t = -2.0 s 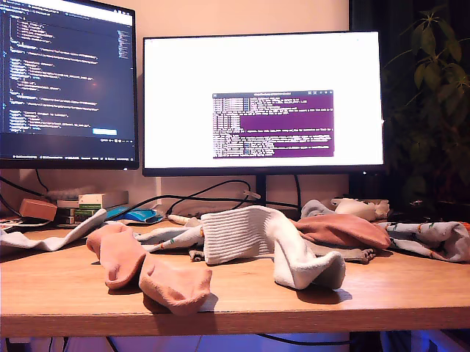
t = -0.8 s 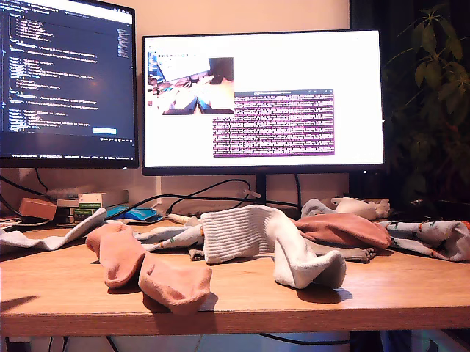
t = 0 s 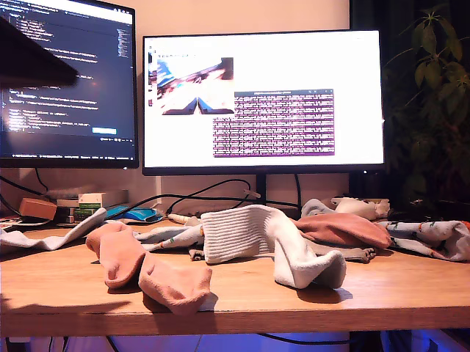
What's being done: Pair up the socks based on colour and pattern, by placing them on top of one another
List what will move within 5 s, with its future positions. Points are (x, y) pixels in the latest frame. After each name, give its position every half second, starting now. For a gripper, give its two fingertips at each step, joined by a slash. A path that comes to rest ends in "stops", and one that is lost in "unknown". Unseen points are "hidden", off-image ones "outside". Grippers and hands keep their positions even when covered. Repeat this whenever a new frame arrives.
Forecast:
grey patterned sock: (413, 234) (413, 234) (413, 234) (413, 234) (413, 234) (419, 240) (422, 246) stops
left gripper: (75, 80)/(77, 73) (91, 81)/(93, 72) (90, 81)/(93, 72) (90, 81)/(93, 72) (90, 81)/(93, 72) (90, 81)/(93, 72) (90, 81)/(93, 72) (91, 81)/(93, 72) (94, 82)/(96, 74) (97, 84)/(99, 76) (98, 102)/(101, 95)
right gripper: outside outside (449, 128)/(469, 132) (426, 199)/(449, 205) (432, 233)/(441, 241) (457, 242)/(461, 246) (469, 241)/(469, 245) (456, 229)/(457, 236) (385, 180)/(394, 185) (313, 131)/(331, 135) (241, 137)/(261, 139)

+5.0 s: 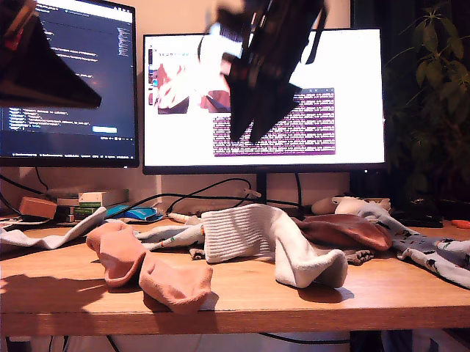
grey patterned sock: (184, 235) (184, 235) (184, 235) (184, 235) (184, 234) (185, 223) (187, 210) (192, 178) (223, 145) (309, 121) (373, 103)
left gripper: (98, 105)/(101, 98) (97, 116)/(100, 108) (96, 118)/(99, 111) stops
right gripper: (234, 142)/(253, 143) (224, 186)/(244, 186) (225, 199)/(246, 203) (214, 224)/(233, 226) (219, 225)/(231, 226) (215, 209)/(223, 209) (212, 189)/(217, 188) (220, 132)/(225, 131) (255, 82)/(261, 82) (325, 49)/(330, 48) (376, 22)/(381, 20)

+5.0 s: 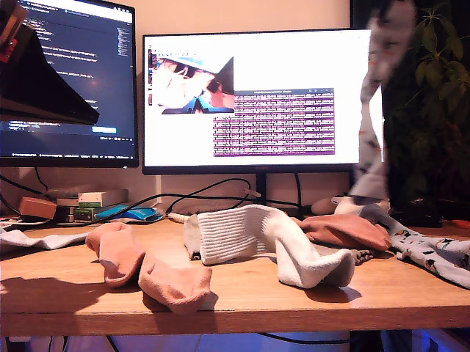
grey patterned sock: (378, 101) (383, 84) (398, 98) (397, 67) (416, 84) (407, 71) (399, 94) (391, 117) (384, 114) (411, 147) (422, 188)
left gripper: (95, 122)/(98, 114) (103, 105)/(106, 98) (125, 112)/(128, 106) (125, 112)/(128, 106) (125, 113)/(128, 106) (124, 114)/(127, 107) (124, 114)/(127, 107) (124, 114)/(127, 108) (123, 120)/(126, 114) stops
right gripper: (380, 19)/(385, 18) (387, 14)/(392, 12) (394, 18)/(399, 17) (403, 0)/(408, 0) (411, 0)/(416, 0) (414, 3)/(419, 3) (400, 18)/(406, 18) (386, 34)/(392, 32) (397, 53)/(403, 51) (417, 109)/(422, 106) (447, 140)/(456, 137)

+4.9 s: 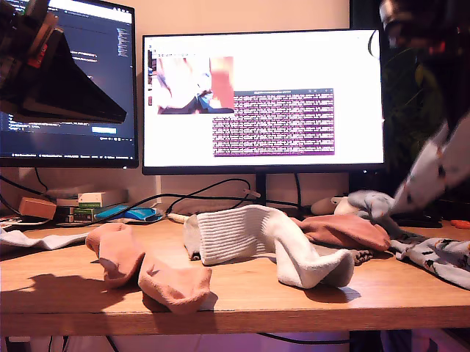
grey patterned sock: (424, 179) (413, 223) stops
white sock: (43, 241) (43, 241) (43, 241) (43, 241) (43, 241) (43, 241) (41, 241) (40, 243) (41, 249) (41, 254) (41, 254)
left gripper: (123, 120)/(126, 114) (122, 121)/(125, 114) (85, 149)/(106, 135) (68, 194)/(110, 174) (0, 153)/(43, 144) (0, 205)/(4, 205) (0, 225)/(2, 222) (0, 240)/(1, 234) (0, 235)/(7, 225) (3, 219)/(26, 207) (36, 179)/(54, 170)
right gripper: (448, 139)/(454, 137) (445, 141)/(467, 138) (426, 139)/(455, 139) (406, 133)/(443, 135) (393, 128)/(430, 129) (384, 126)/(422, 128) (384, 126)/(422, 128) (383, 126)/(421, 127) (379, 125)/(417, 126) (376, 123)/(412, 125) (385, 121)/(414, 123)

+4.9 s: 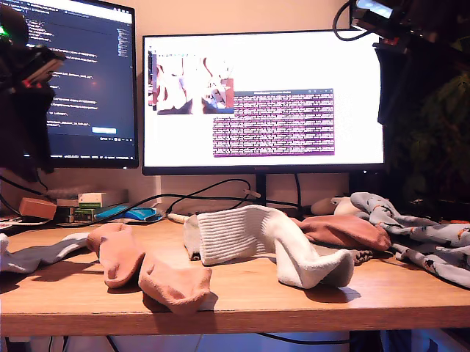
pink sock: (147, 269) (147, 269) (147, 269) (149, 270) (151, 270) (144, 259) (137, 248) stops
left gripper: (31, 180)/(50, 172) (82, 164)/(90, 161) (84, 214)/(106, 202) (99, 226)/(119, 219) (113, 231)/(128, 227) (126, 223)/(137, 220) (140, 215)/(145, 213) (155, 193)/(161, 191) (179, 184)/(186, 181) (201, 230)/(207, 226) (201, 236)/(207, 232)
right gripper: (381, 124)/(413, 125) (419, 97)/(426, 99) (418, 78)/(423, 82) (417, 76)/(422, 80) (416, 76)/(421, 80) (413, 75)/(418, 79) (410, 74)/(416, 78) (400, 81)/(405, 86) (396, 91)/(402, 96) (396, 91)/(402, 96) (387, 87)/(392, 92)

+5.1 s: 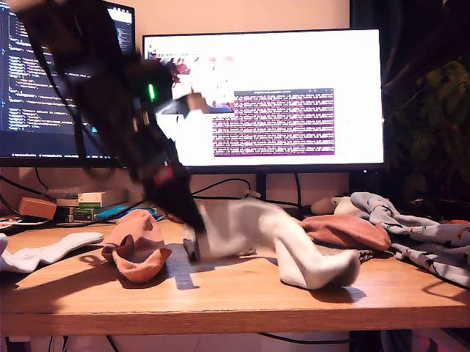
white ribbed sock: (275, 241) (223, 202) (134, 176) (32, 157) (54, 103) (21, 105) (68, 126) (67, 175) (56, 196) (44, 224) (43, 229)
left gripper: (199, 234)/(205, 230) (167, 148)/(173, 144) (90, 96)/(96, 92) (8, 45)/(11, 43) (0, 3)/(3, 0) (3, 5)/(4, 5) (33, 61)/(38, 59) (27, 134)/(33, 131) (16, 149)/(22, 147) (2, 157)/(16, 157) (8, 156)/(35, 157)
right gripper: (384, 86)/(389, 91) (383, 87)/(389, 92) (385, 86)/(390, 91) (304, 42)/(309, 47) (280, 70)/(288, 76) (277, 70)/(284, 76) (278, 72)/(285, 78) (281, 76)/(289, 82) stops

